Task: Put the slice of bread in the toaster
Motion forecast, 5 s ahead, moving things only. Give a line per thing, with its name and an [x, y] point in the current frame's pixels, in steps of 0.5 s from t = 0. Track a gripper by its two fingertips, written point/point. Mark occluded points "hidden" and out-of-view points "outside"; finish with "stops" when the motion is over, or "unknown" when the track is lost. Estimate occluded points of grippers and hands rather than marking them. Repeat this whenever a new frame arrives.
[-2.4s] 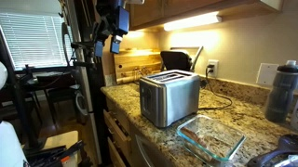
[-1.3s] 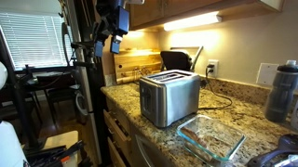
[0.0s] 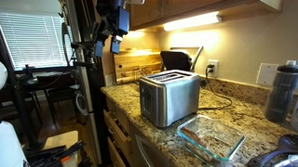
gripper: [115, 53]/[99, 56] [115, 54]/[100, 57] [116, 56]/[100, 58] [124, 58]/[108, 61] [150, 63]/[131, 65] [165, 70]/[144, 70] [173, 71]/[152, 72] [172, 54]/[152, 59] [165, 53]/[148, 58] [163, 55]/[148, 60] [164, 57]/[148, 61]

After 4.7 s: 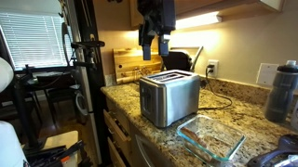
gripper: [163, 56]/[148, 60] [165, 57]/[150, 61] [175, 58]/[162, 62] [174, 62]/[170, 65] [167, 62]/[171, 64] [167, 62]/[171, 64] [163, 62]/[170, 64] [148, 61]/[164, 61] [145, 57]/[166, 56] [151, 61]/[174, 58] [169, 77]/[192, 71]

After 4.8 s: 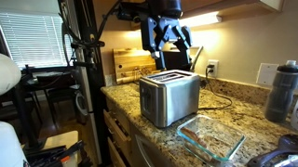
gripper: [162, 69]/[185, 65] [174, 86]/[197, 79] [173, 90]/[195, 84] [171, 93]/[193, 87] [172, 98]/[193, 92] [177, 107]/[197, 100] [177, 108]/[197, 100] [179, 118]/[200, 111] [185, 128]/[203, 120] [184, 131]/[201, 124] [185, 138]/[202, 131]

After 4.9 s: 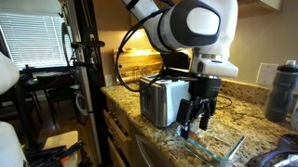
slice of bread: [196, 142] [196, 142] [196, 142] [196, 142] [196, 143] [196, 143] [199, 145] [208, 145] [217, 145] [219, 144] [222, 144]
gripper: [185, 138]/[202, 130] [181, 136]/[197, 129] [178, 135]/[194, 128] [178, 136]/[195, 129] [179, 138]/[195, 132] [184, 141]/[191, 138] [188, 140]/[190, 139] [198, 138]/[200, 137] [211, 136]/[213, 135] [213, 135]/[215, 133] [216, 134]/[218, 133]

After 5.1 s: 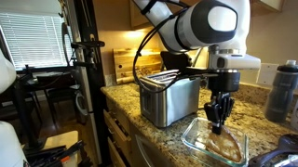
slice of bread: [223, 144] [226, 144] [226, 144] [229, 137] [232, 133] [236, 134] [233, 133] stops
gripper: [217, 134]/[219, 133] [219, 134]/[221, 132] [220, 133]/[222, 132] [221, 126]/[223, 125] [223, 124]/[225, 122] [226, 124]/[228, 123] [223, 123]/[225, 122] [221, 123]/[223, 121] [223, 125]/[224, 123] stops

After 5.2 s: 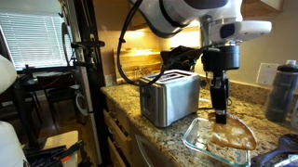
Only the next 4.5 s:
slice of bread: [232, 133] [224, 128] [221, 125] [218, 120] [214, 115] [213, 110] [214, 107] [215, 101] [215, 96] [211, 91]
gripper: [222, 124]/[222, 123] [215, 120]/[215, 119] [213, 117]/[212, 116] [212, 115]/[211, 114] [206, 108]/[205, 107] [209, 103]/[207, 103] [210, 101]/[208, 101] [212, 94]/[209, 94] [212, 88]/[210, 88] [208, 83]/[205, 84]

